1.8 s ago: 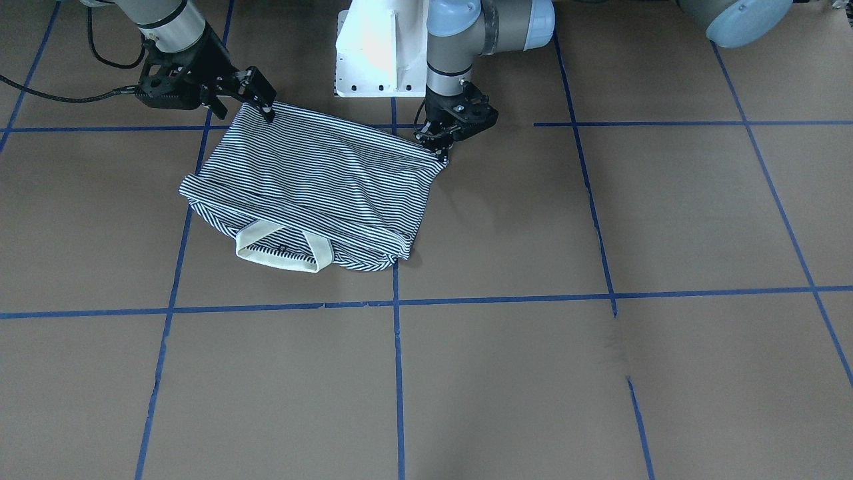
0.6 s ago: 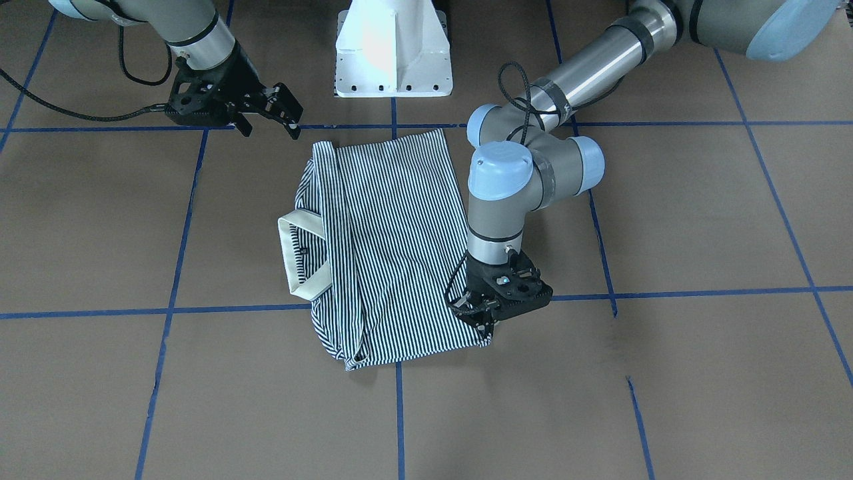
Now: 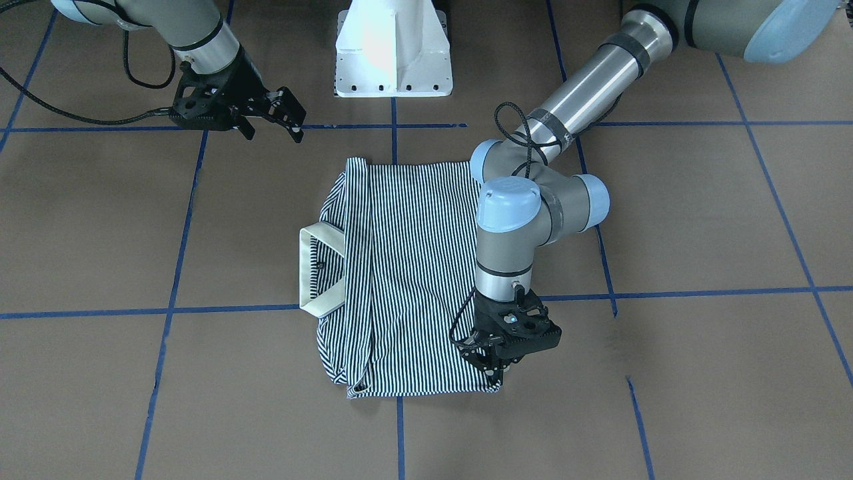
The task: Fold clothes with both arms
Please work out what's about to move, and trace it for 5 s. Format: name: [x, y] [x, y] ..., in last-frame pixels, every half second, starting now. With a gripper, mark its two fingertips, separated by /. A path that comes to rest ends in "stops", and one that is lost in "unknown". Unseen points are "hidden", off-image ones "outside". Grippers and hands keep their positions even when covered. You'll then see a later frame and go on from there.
robot's left gripper: [495, 383]/[494, 384] [531, 401]/[507, 406] [545, 352]/[491, 358] [566, 257]/[511, 257] [581, 199]/[528, 195] [585, 187]/[532, 184] [585, 187]/[533, 184] [585, 188]/[533, 184] [581, 187]/[530, 184] [574, 186]/[523, 182] [566, 183]/[516, 180]
robot's right gripper: [299, 140]/[255, 138] [307, 150]/[262, 148] [324, 176]/[277, 174] [356, 190]/[308, 191] [394, 205]/[348, 206] [384, 203]/[340, 203] [378, 187]/[335, 187] [380, 179]/[338, 180] [372, 183]/[329, 183] [357, 187]/[314, 187] [332, 188]/[288, 188]

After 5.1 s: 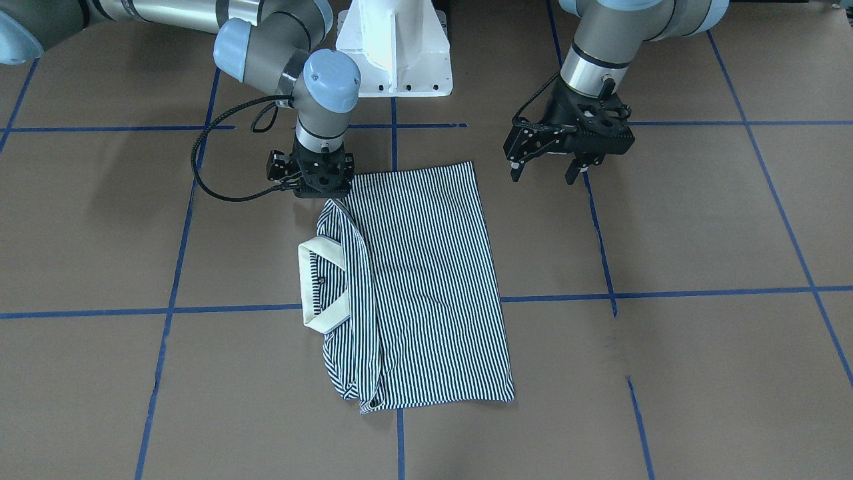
robot's left gripper: [565, 183]/[515, 179] [557, 179]/[508, 176] [558, 176]/[508, 172] [559, 175]/[509, 170] [558, 174]/[508, 170] [557, 174]/[507, 169] [556, 173]/[506, 169] [554, 173]/[504, 168] [552, 172]/[502, 167] [558, 174]/[508, 169] [566, 177]/[515, 173]
robot's right gripper: [330, 189]/[285, 189] [310, 200]/[263, 201] [349, 206]/[302, 210] [362, 218]/[316, 224] [356, 224]/[311, 231] [353, 225]/[308, 232] [353, 225]/[309, 232] [332, 239]/[286, 245] [254, 268]/[200, 277] [318, 306]/[264, 318] [359, 314]/[311, 328]

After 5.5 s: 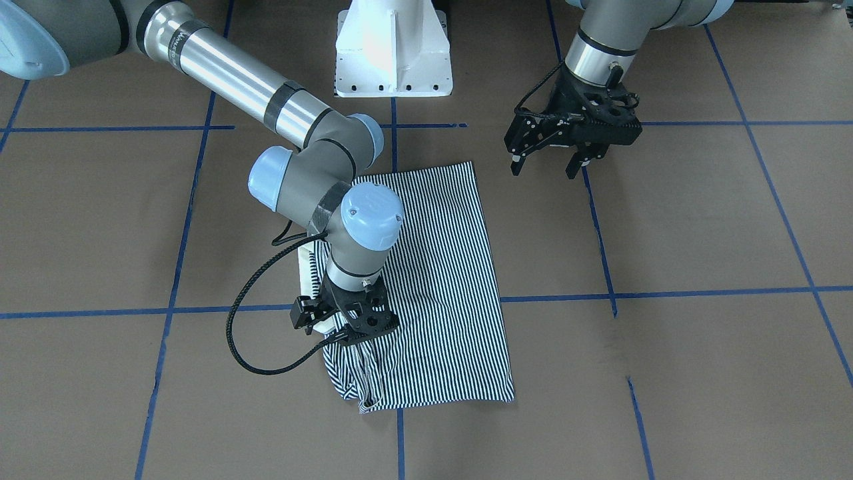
robot's left gripper: [566, 177]/[516, 173] [564, 176]/[513, 172] [557, 171]/[507, 168] [507, 145]/[468, 157] [474, 162]/[441, 182] [480, 166]/[447, 188] [480, 163]/[449, 183] [476, 162]/[450, 180] [464, 169]/[459, 173] [465, 161]/[464, 162] [466, 159]/[465, 159]
robot's right gripper: [356, 319]/[309, 332] [295, 358]/[242, 371] [276, 366]/[217, 381] [299, 295]/[240, 306] [294, 259]/[237, 268] [294, 258]/[238, 266] [295, 258]/[238, 266] [295, 257]/[238, 266] [294, 258]/[237, 266] [300, 249]/[245, 256] [353, 198]/[307, 189]

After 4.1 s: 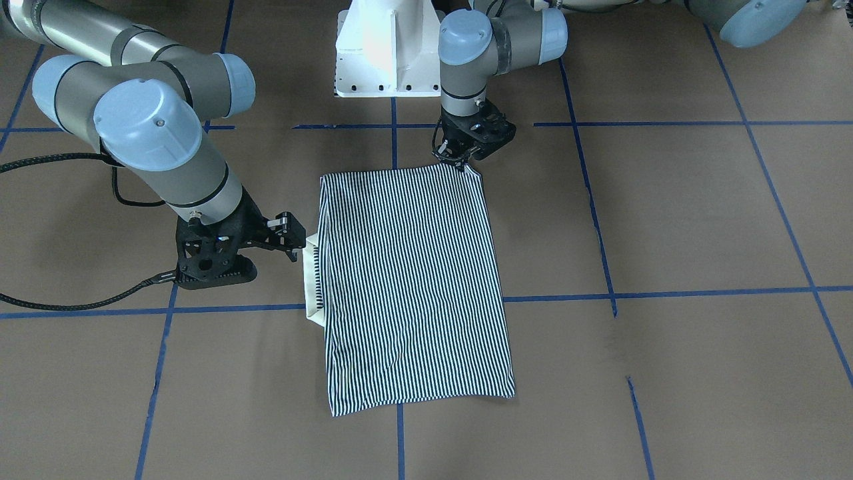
robot's right gripper: [294, 258]/[237, 266] [309, 240]/[255, 245] [362, 190]/[318, 178] [379, 180]/[347, 157] [374, 190]/[345, 164] [368, 194]/[339, 169] [371, 199]/[342, 173] [372, 199]/[342, 173] [368, 200]/[339, 174] [367, 198]/[340, 174] [367, 196]/[346, 177]

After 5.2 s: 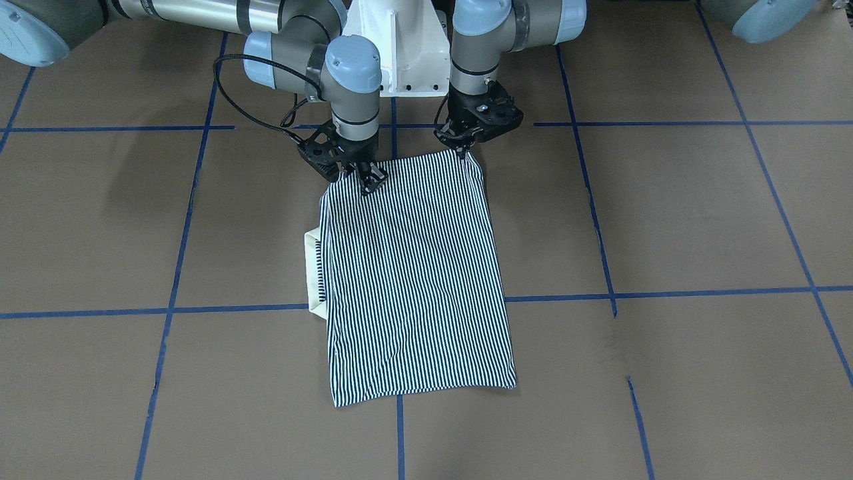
striped shirt with white collar: [413, 277] [414, 268] [414, 258] [416, 243] [419, 220] [421, 224] [423, 237] [424, 249] [425, 263] stops
robot's left gripper: [462, 157]/[461, 157] [462, 157]/[461, 158] [461, 151]/[460, 151] [449, 108]/[449, 108] [451, 99]/[451, 100] [461, 131]/[461, 132] [464, 153]/[463, 154] [500, 225]/[499, 226] [555, 283]/[531, 303] [556, 275]/[524, 299] [588, 264]/[550, 280]
robot's right gripper: [367, 194]/[351, 180] [364, 189]/[362, 187] [365, 184]/[363, 182] [368, 144]/[366, 143] [374, 136]/[372, 135] [373, 172]/[370, 171] [377, 186]/[374, 184] [396, 251]/[392, 249] [383, 339]/[358, 324] [384, 342]/[338, 321] [351, 327]/[296, 317]

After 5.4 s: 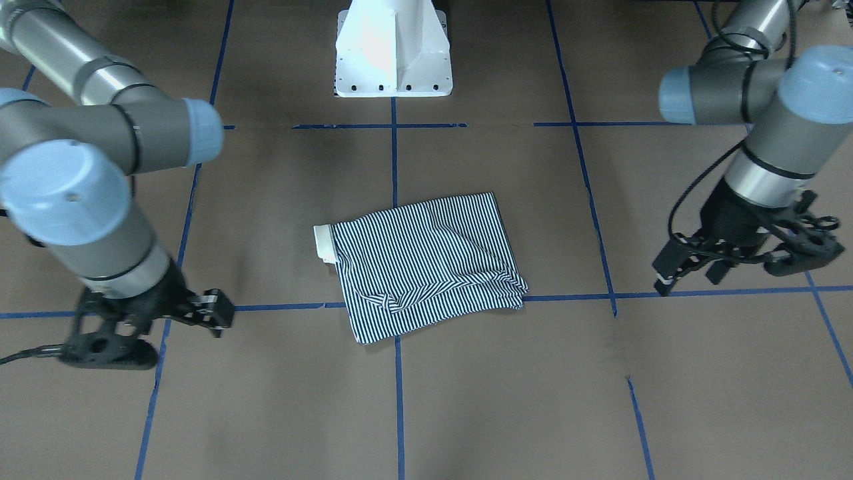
robot's left gripper: [706, 282]/[657, 291] outside/[824, 270] outside outside outside outside stops
robot's right gripper: [223, 333]/[157, 331] outside outside outside outside outside outside outside outside stops

